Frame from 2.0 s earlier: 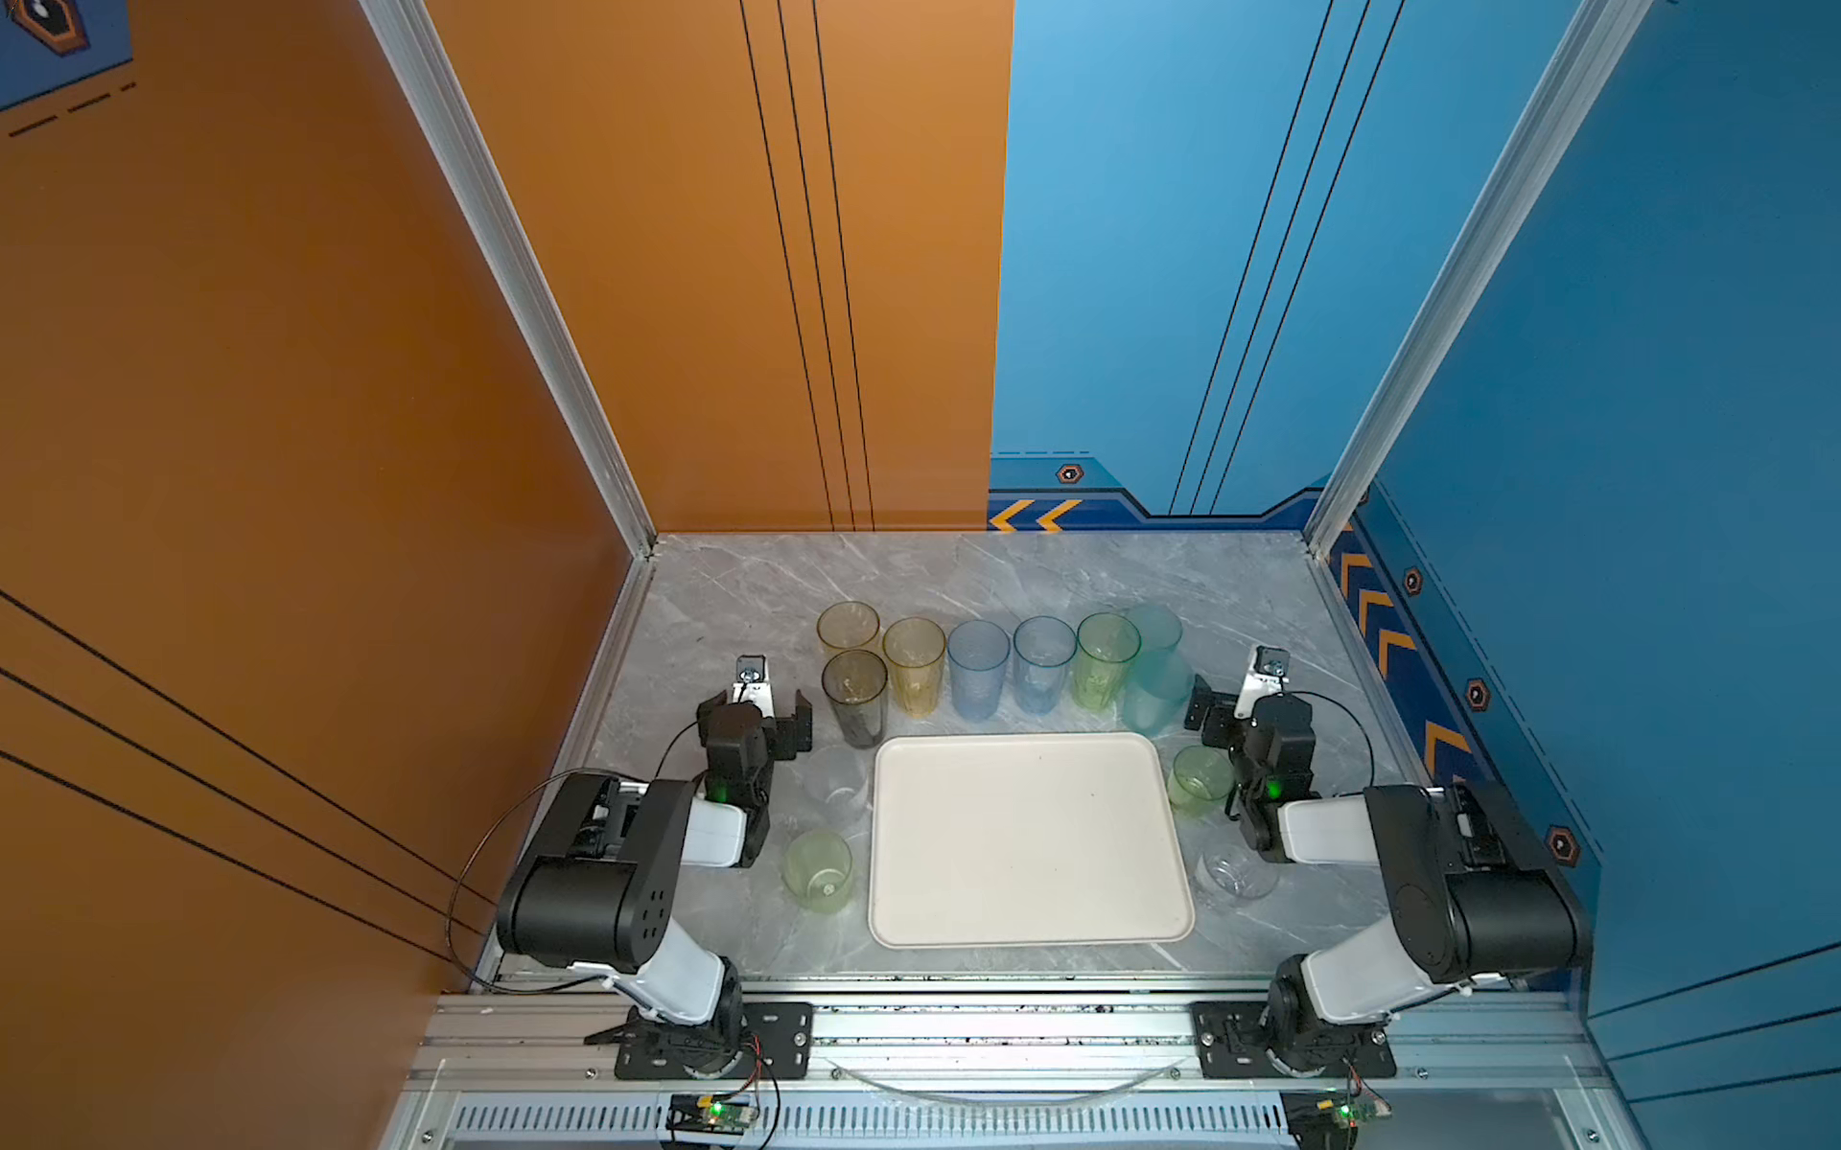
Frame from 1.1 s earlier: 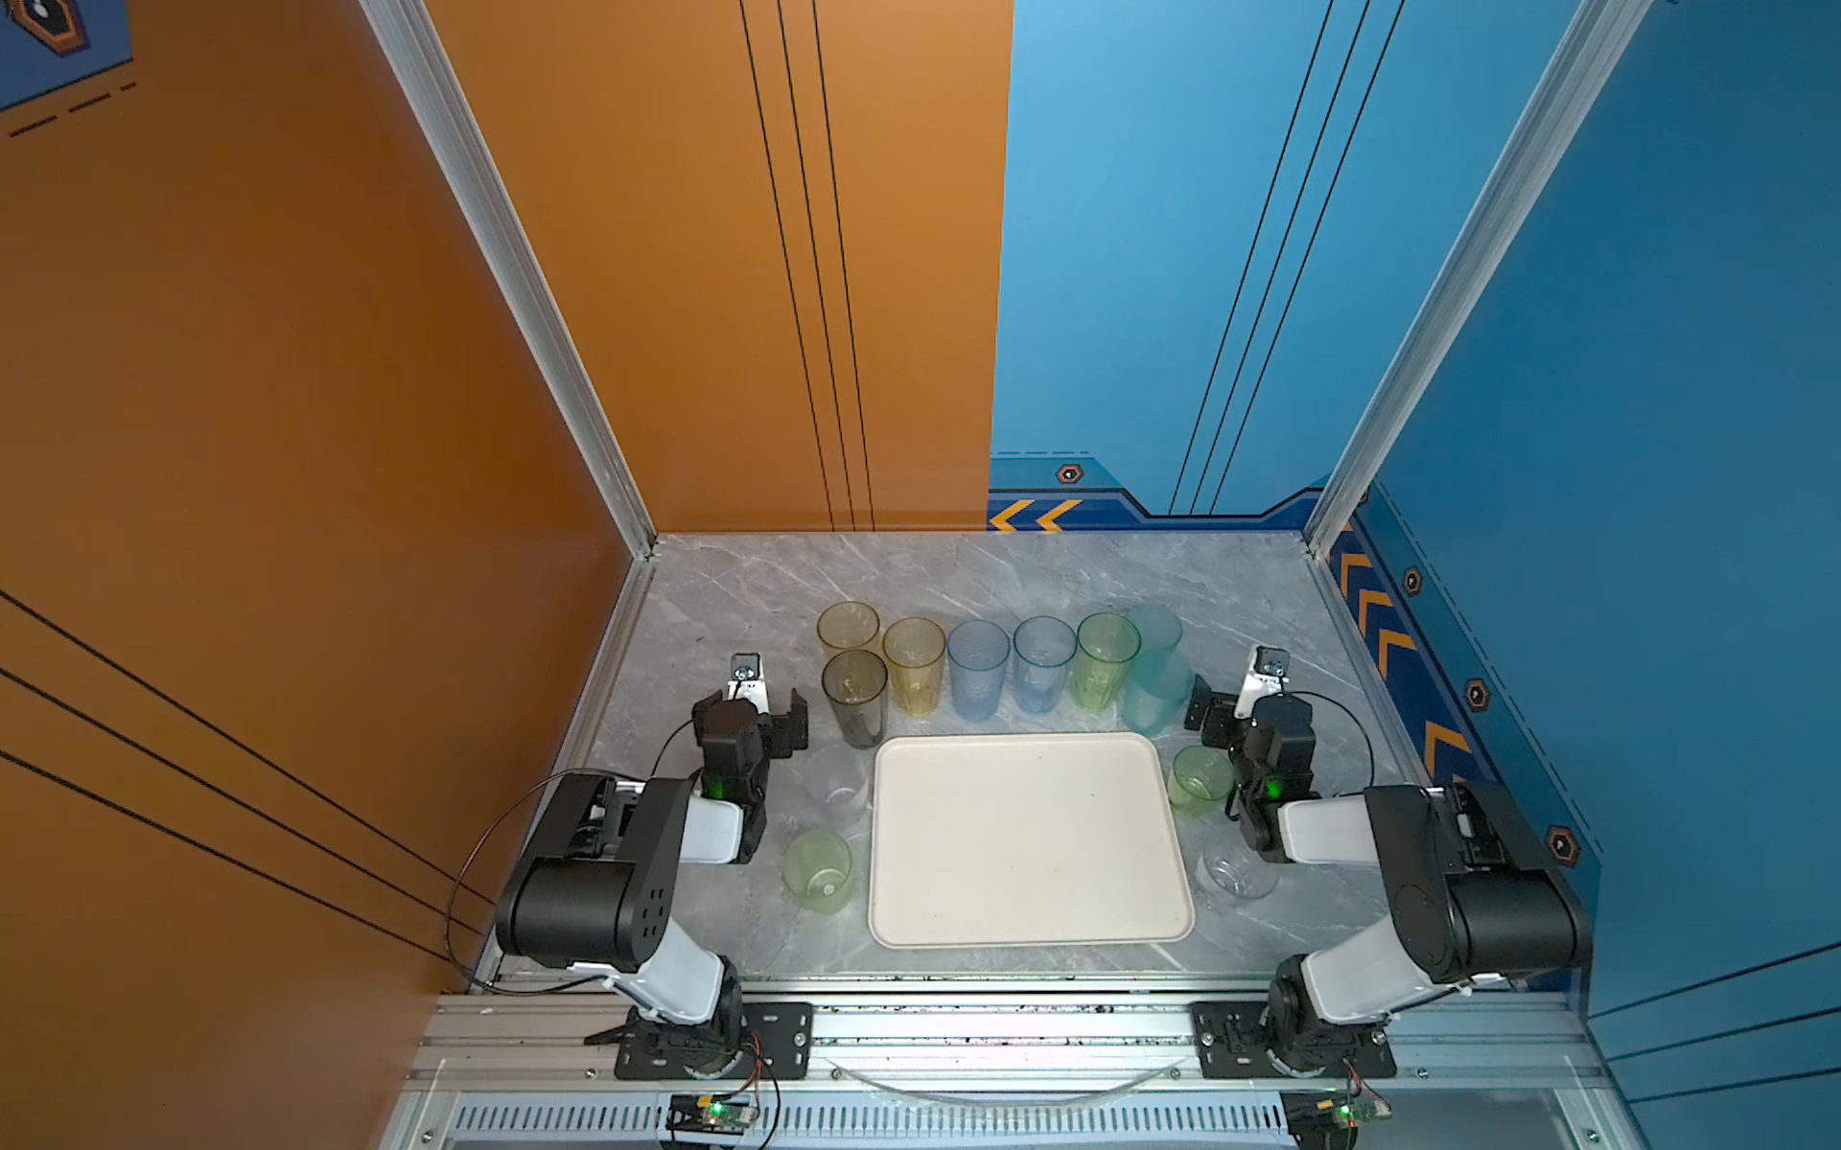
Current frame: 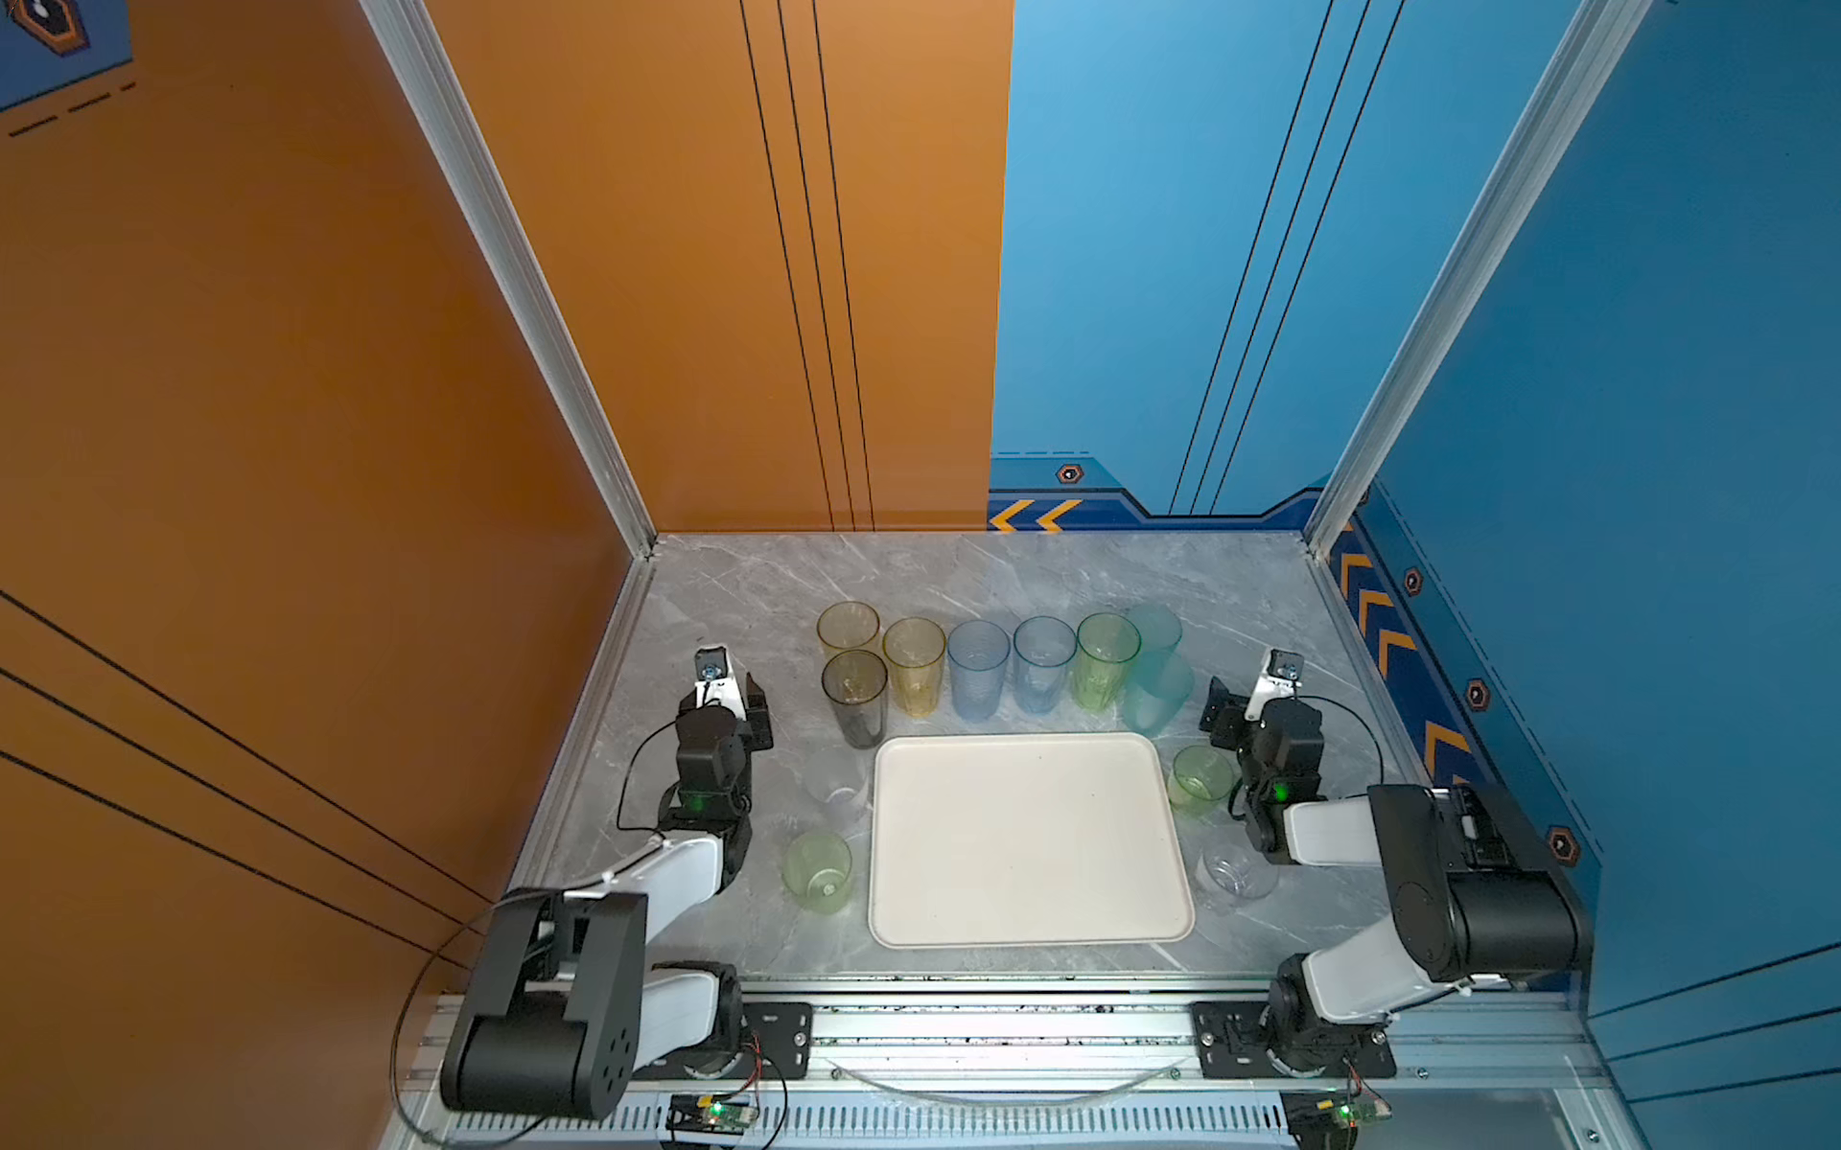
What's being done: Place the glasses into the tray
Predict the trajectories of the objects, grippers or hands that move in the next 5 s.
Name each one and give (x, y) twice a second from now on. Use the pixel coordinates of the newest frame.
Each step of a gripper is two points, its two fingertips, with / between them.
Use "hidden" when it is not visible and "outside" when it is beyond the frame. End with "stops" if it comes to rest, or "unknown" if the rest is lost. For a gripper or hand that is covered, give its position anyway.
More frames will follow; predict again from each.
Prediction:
short bright green glass: (1200, 779) (1200, 779) (1200, 779) (1200, 779) (1200, 779) (1200, 779) (1197, 779) (1194, 779) (1200, 773) (1165, 733) (1004, 750)
robot's left gripper: (710, 683)/(748, 678) (722, 646)/(758, 644) (756, 625)/(790, 626) (782, 631)/(815, 632) (799, 623)/(830, 626) (799, 624)/(830, 626) (795, 624)/(826, 625) (792, 623)/(822, 625) (790, 633)/(820, 634) stops
robot's right gripper: (1219, 682)/(1278, 694) (1263, 651)/(1322, 670) (1280, 662)/(1318, 675) (1242, 733)/(1260, 739) (1230, 756)/(1245, 761) (1223, 763)/(1238, 767) (1220, 771)/(1233, 774) (1224, 776)/(1228, 777) (1233, 773)/(1235, 773) (1192, 730)/(1194, 730) (1029, 736)/(1031, 735)

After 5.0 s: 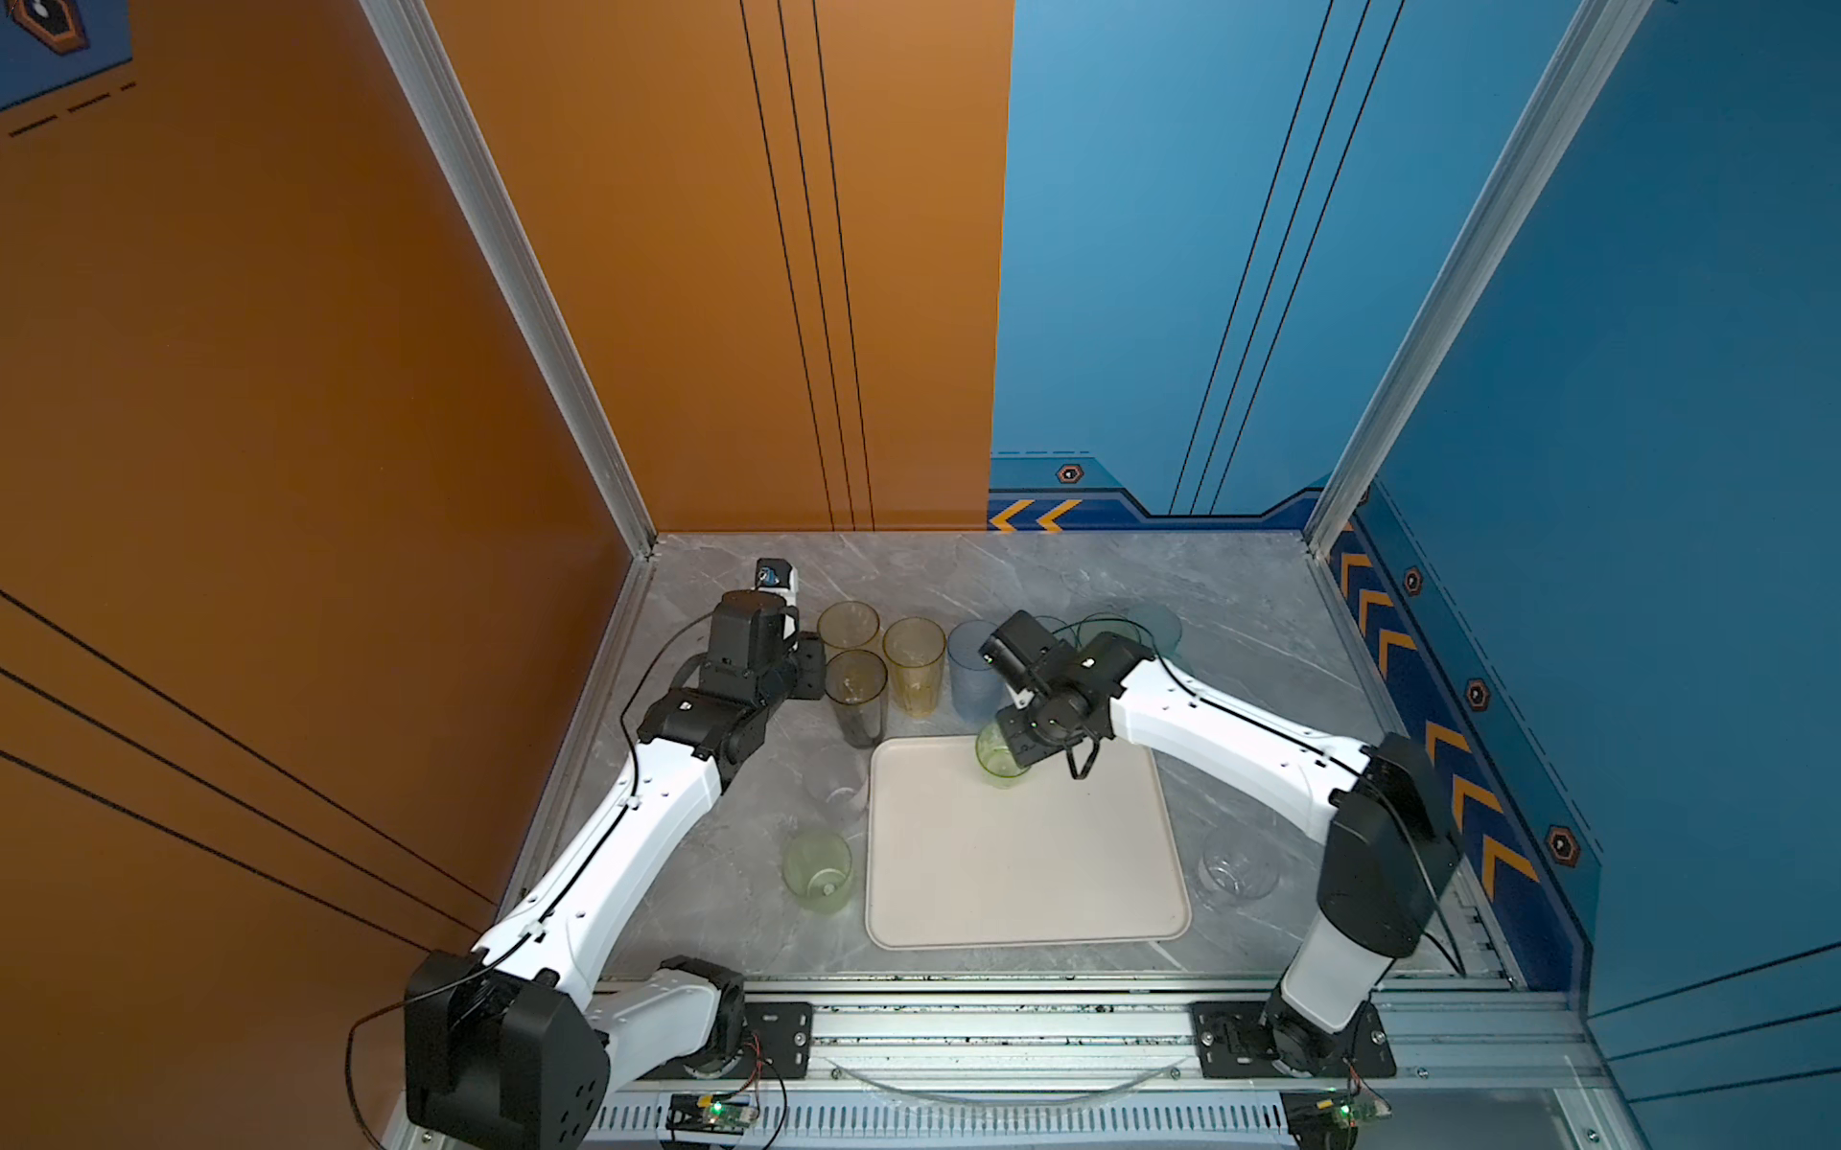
short bright green glass: (1004, 750) (933, 762) (910, 753) stops
robot's left gripper: (786, 641)/(815, 642) (784, 644)/(813, 645) (781, 644)/(811, 645) (780, 644)/(810, 645) (780, 645)/(810, 645) (780, 649)/(808, 650) (775, 654)/(803, 654) (774, 673)/(802, 673) (788, 716)/(812, 717) (788, 755)/(809, 754) (800, 769)/(818, 769)
robot's right gripper: (1029, 736)/(1031, 735) (955, 743)/(956, 742) (935, 736)/(937, 735) (928, 733)/(930, 732) (926, 733)/(929, 731) (924, 735)/(932, 731) (922, 737)/(934, 729) (919, 713)/(937, 702) (1008, 696)/(1030, 686) (1068, 691)/(1091, 685) (1069, 695)/(1092, 689)

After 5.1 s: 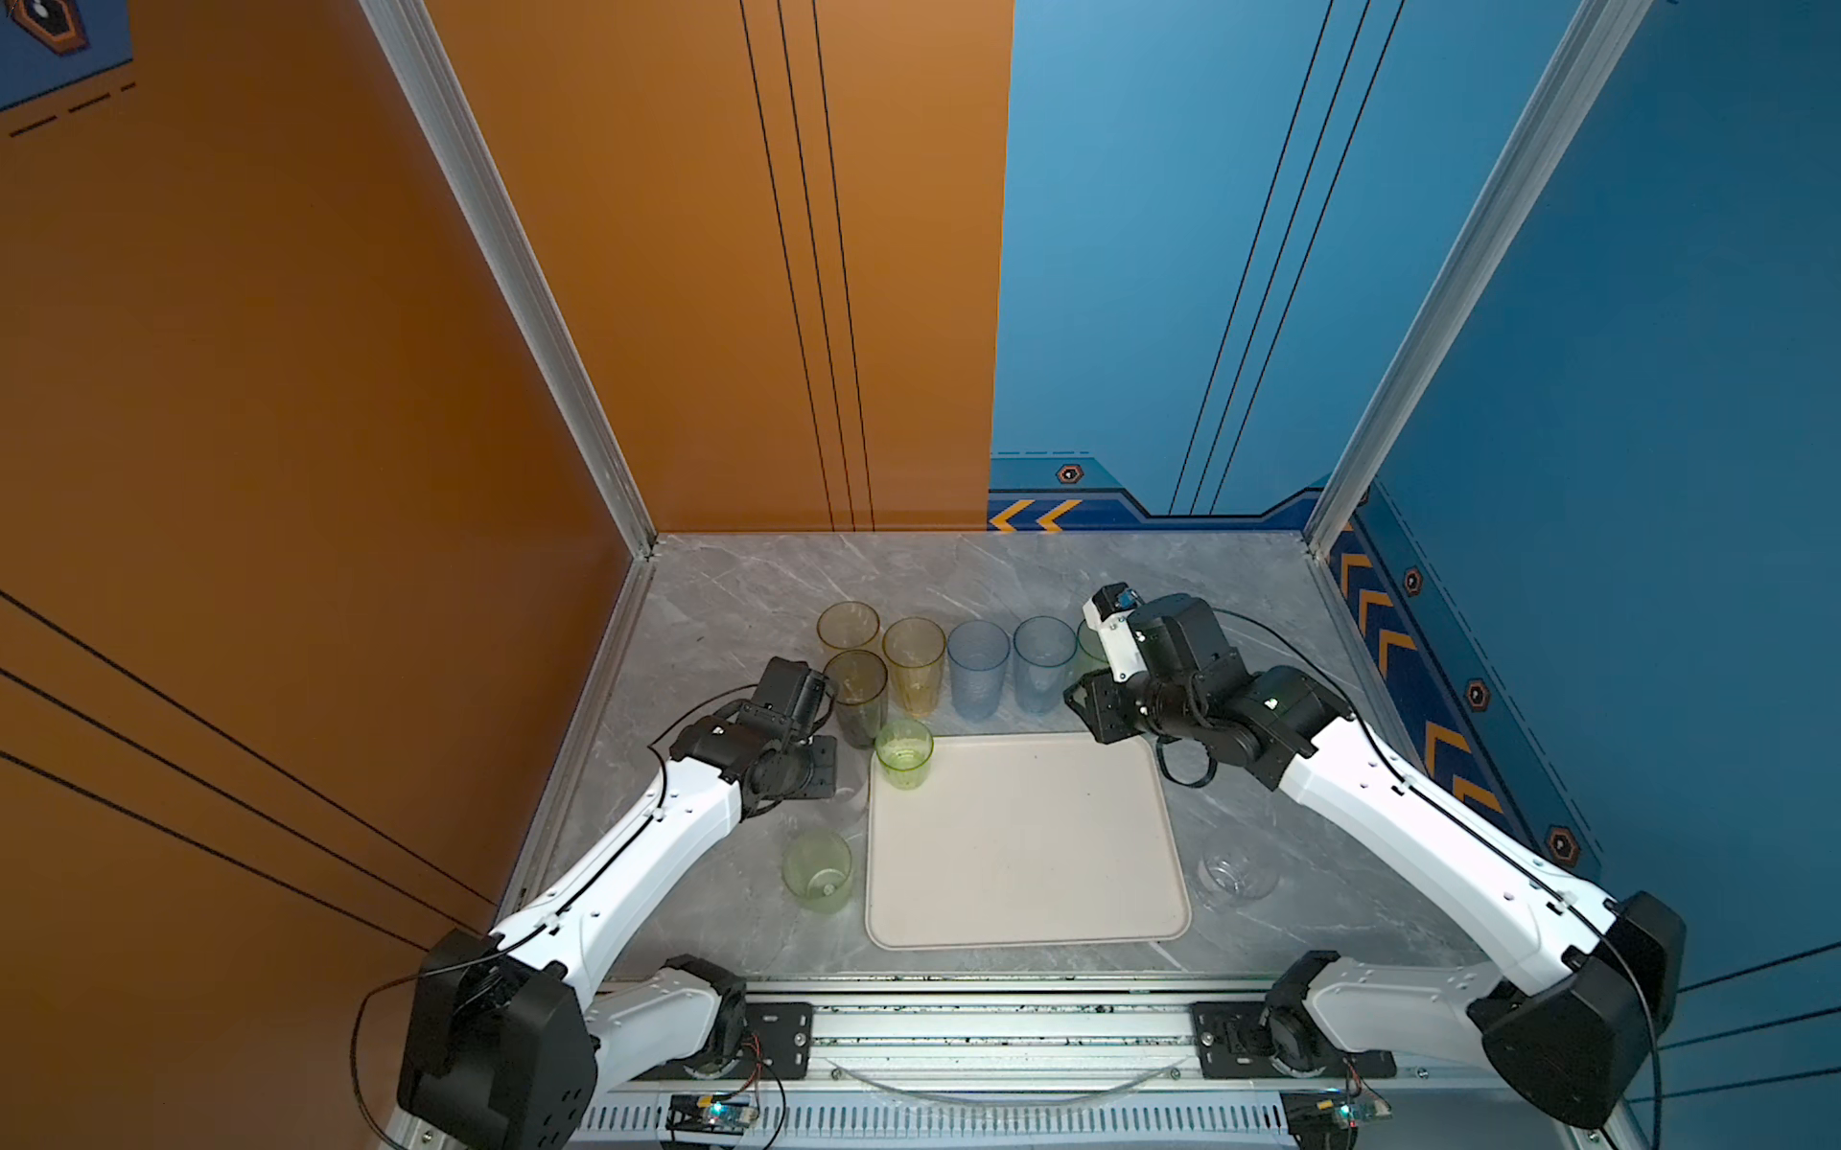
short frosted clear glass: (834, 782) (834, 782) (834, 782) (860, 766) (896, 744) (939, 737) (980, 750) (978, 750) stops
robot's left gripper: (802, 771)/(819, 771) (806, 776)/(818, 776) (811, 777)/(815, 777) (798, 763)/(801, 763) (817, 716)/(820, 717) (934, 721)/(937, 723) (955, 725)/(958, 726) (955, 726)/(957, 727) (948, 724)/(950, 725) stops
robot's right gripper: (1069, 696)/(1092, 690) (1073, 698)/(1095, 692) (1075, 700)/(1097, 694) (1078, 699)/(1101, 694) (1107, 687)/(1130, 684) (1138, 684)/(1162, 683) (1138, 689)/(1161, 688) (1134, 692)/(1157, 692) stops

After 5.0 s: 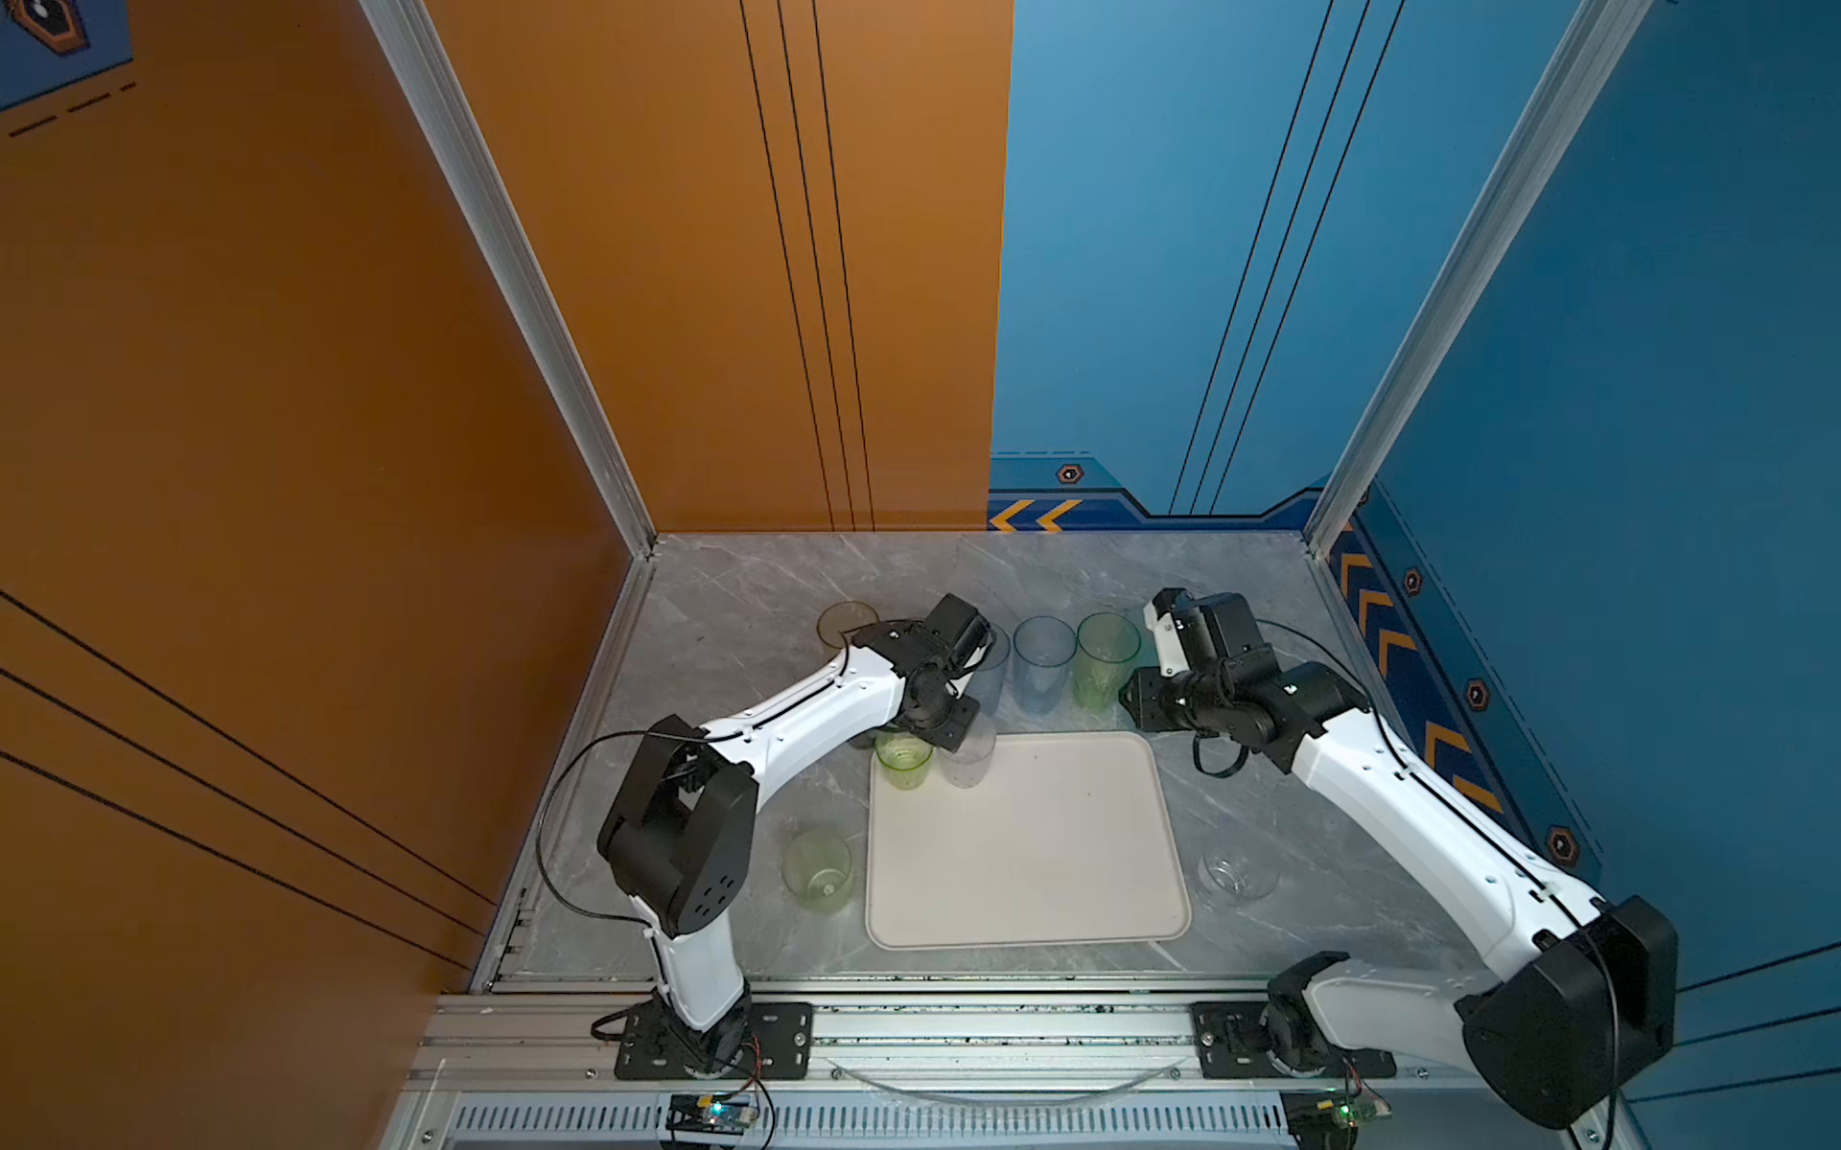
robot's left gripper: (940, 725)/(946, 728) (939, 723)/(948, 728) (948, 708)/(957, 713) (906, 658)/(918, 663) (765, 661)/(781, 661) (742, 666)/(761, 665) (728, 670)/(747, 669) stops
robot's right gripper: (1123, 696)/(1147, 695) (1123, 696)/(1147, 695) (1122, 696)/(1147, 695) (1062, 702)/(1086, 696) (896, 806)/(913, 790) (840, 838)/(856, 820) (836, 842)/(849, 828) stops

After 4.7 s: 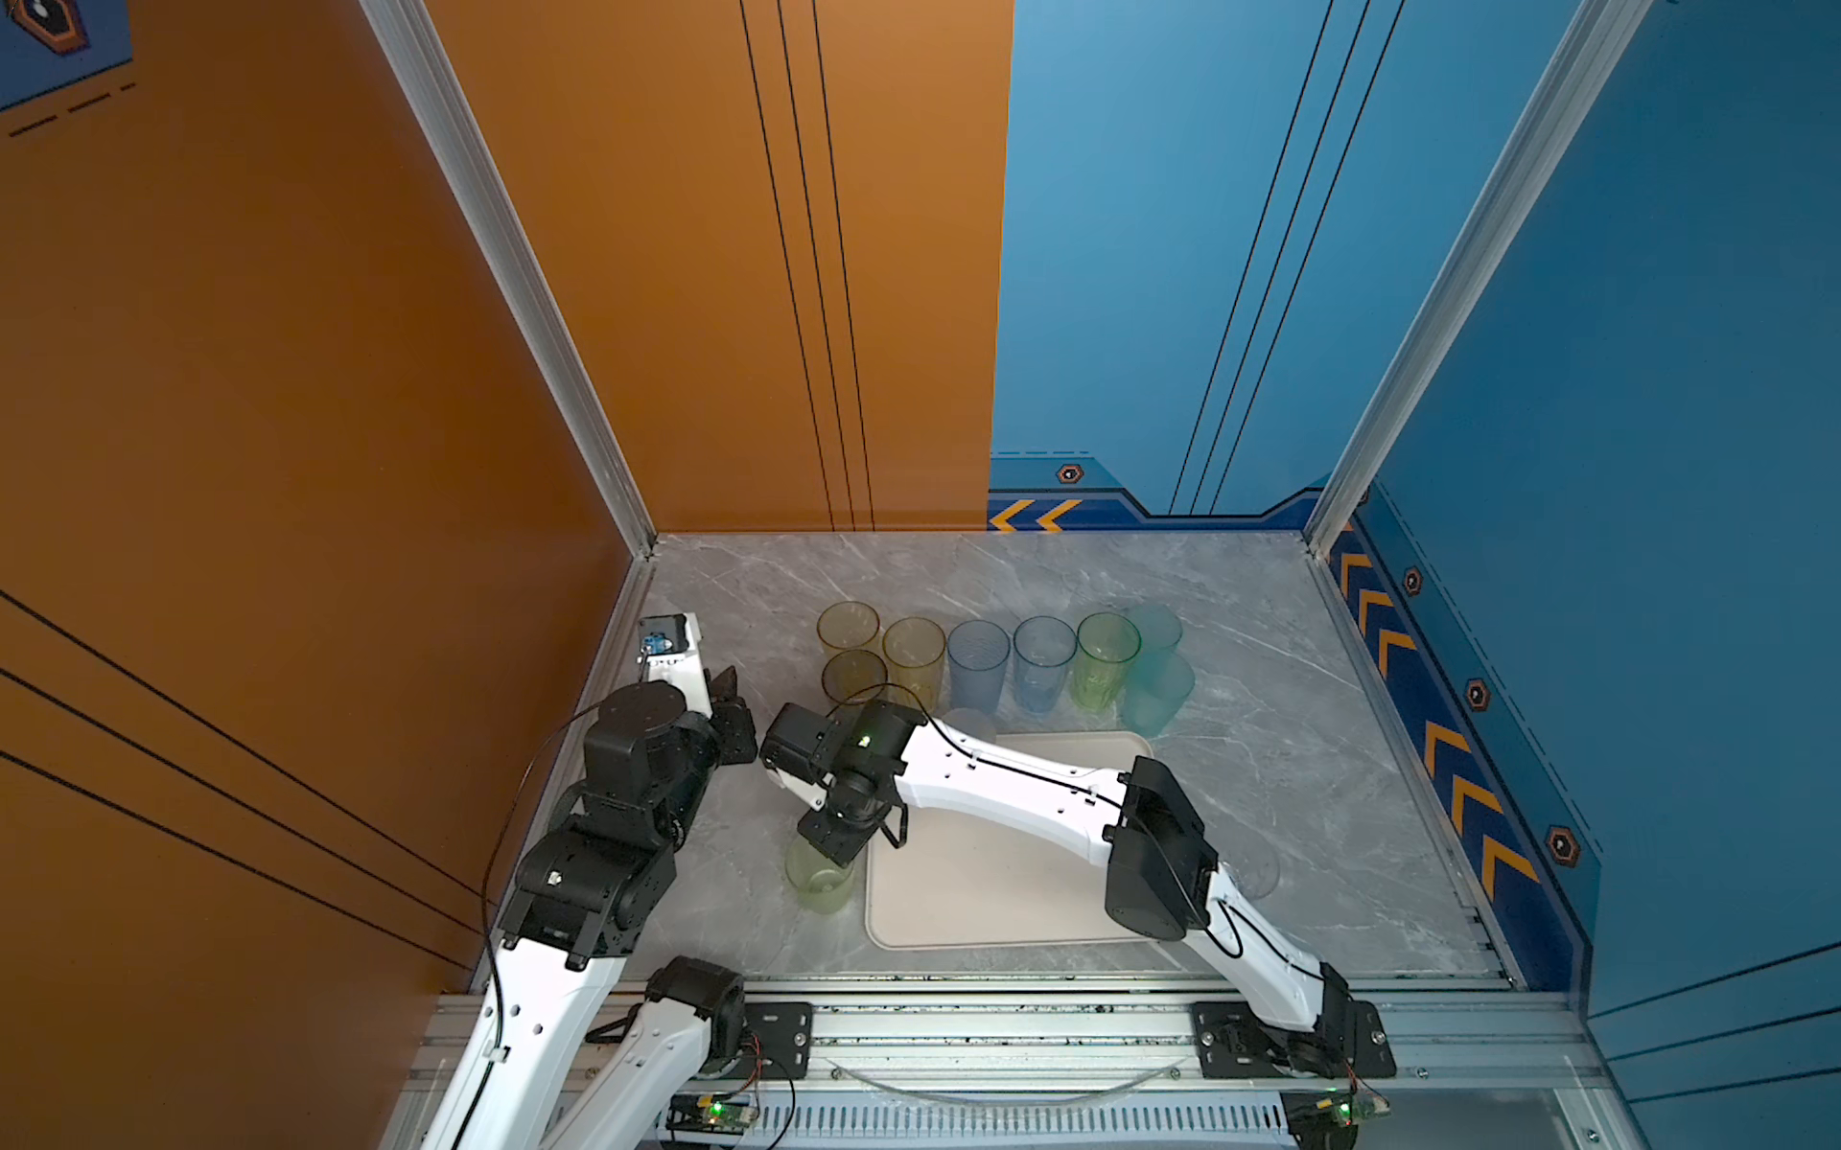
short pale green glass: (823, 868) (825, 862) (876, 817) (951, 753) (1036, 712) (1046, 720) (1038, 729) (1032, 734) stops
robot's left gripper: (714, 674)/(735, 673) (715, 675)/(736, 673) (727, 675)/(748, 674) (752, 683)/(772, 682) (763, 687)/(782, 687) stops
robot's right gripper: (838, 839)/(840, 836) (845, 830)/(846, 828) (865, 797)/(866, 796) (966, 734)/(967, 733) (1082, 687)/(1084, 687) (1071, 714)/(1072, 714) (1066, 713)/(1068, 713) stops

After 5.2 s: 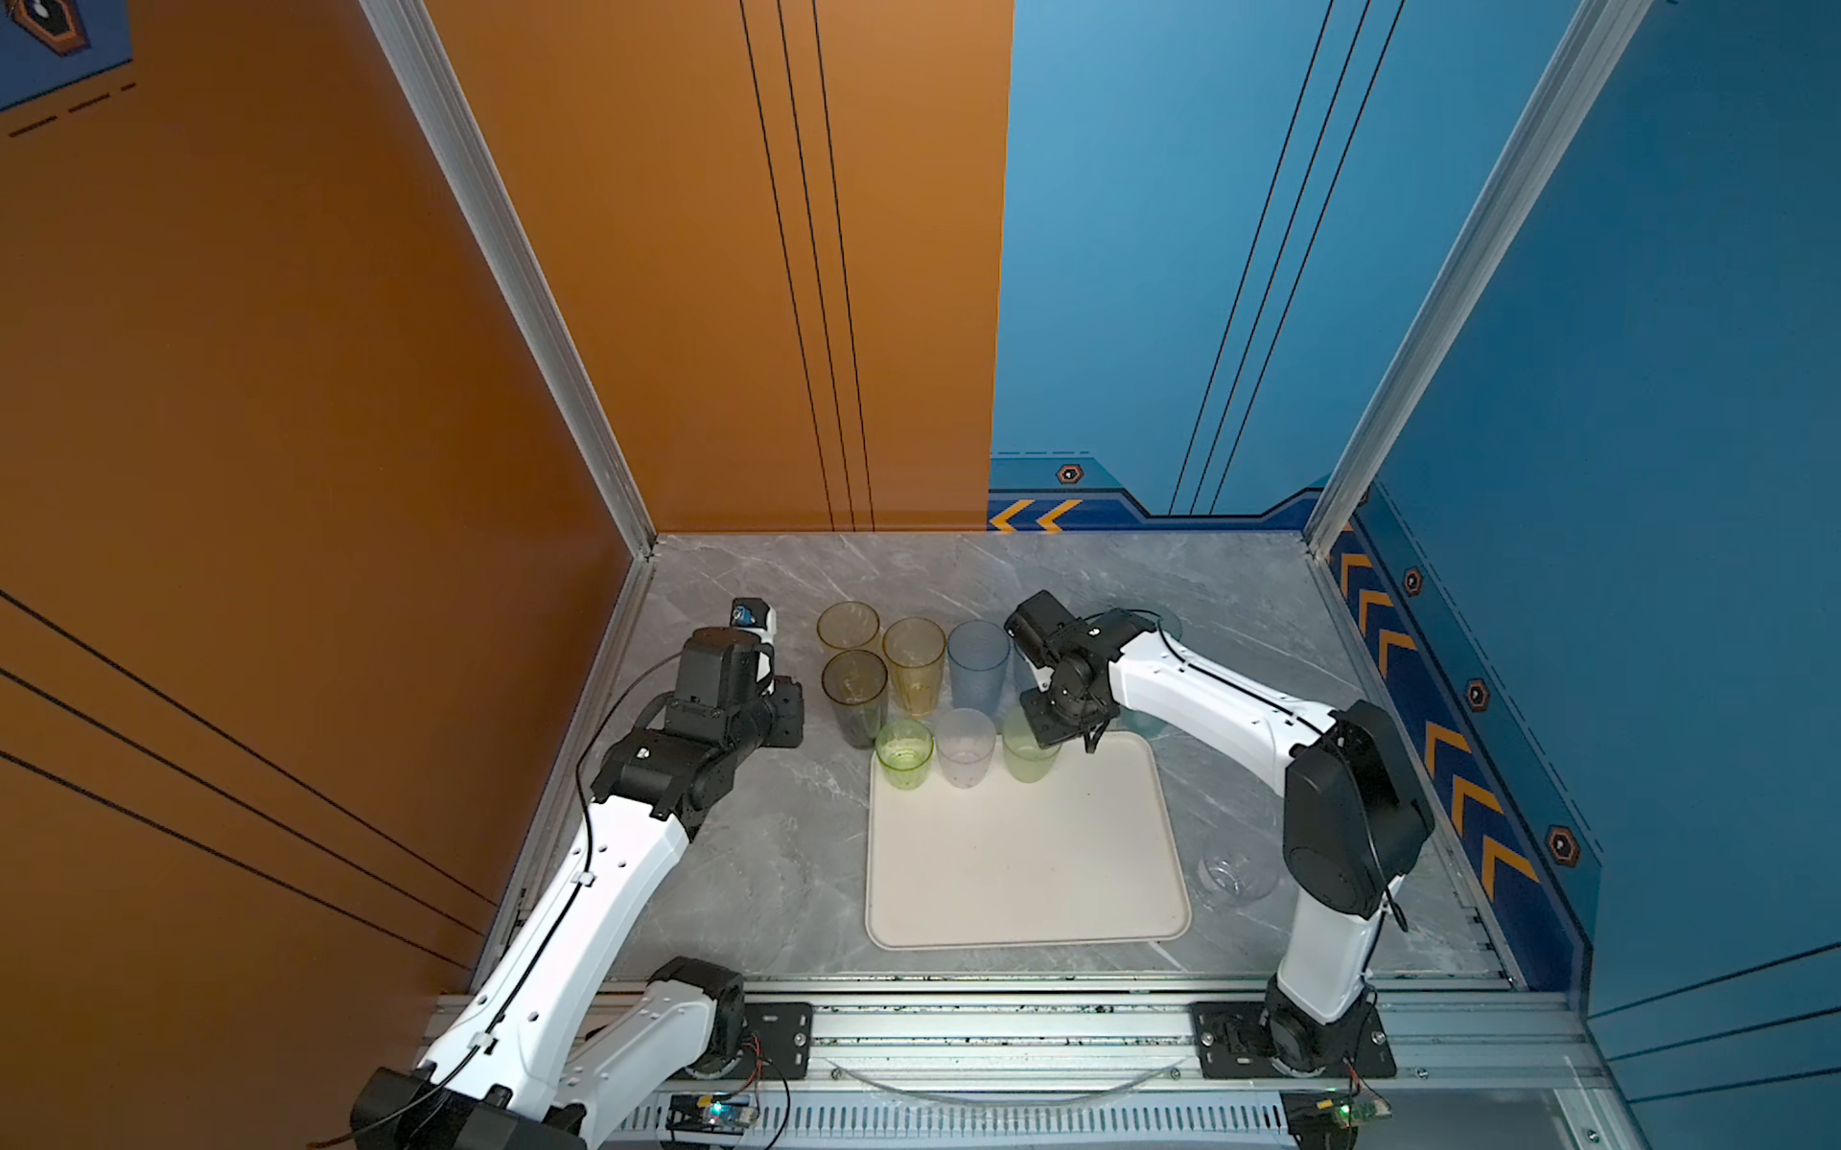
robot's left gripper: (772, 689)/(791, 689) (772, 689)/(792, 689) (772, 689)/(791, 689) (775, 691)/(794, 692) (784, 691)/(801, 693) (863, 685)/(879, 692) (1086, 755)/(1096, 770) (1177, 836)/(1185, 850) (1210, 833)/(1220, 847) stops
robot's right gripper: (1057, 726)/(1059, 726) (1056, 727)/(1061, 725) (1054, 730)/(1066, 726) (1056, 722)/(1071, 717) (1066, 708)/(1082, 704) (1140, 682)/(1163, 681) (1278, 690)/(1304, 700) (1299, 706)/(1321, 720) stops

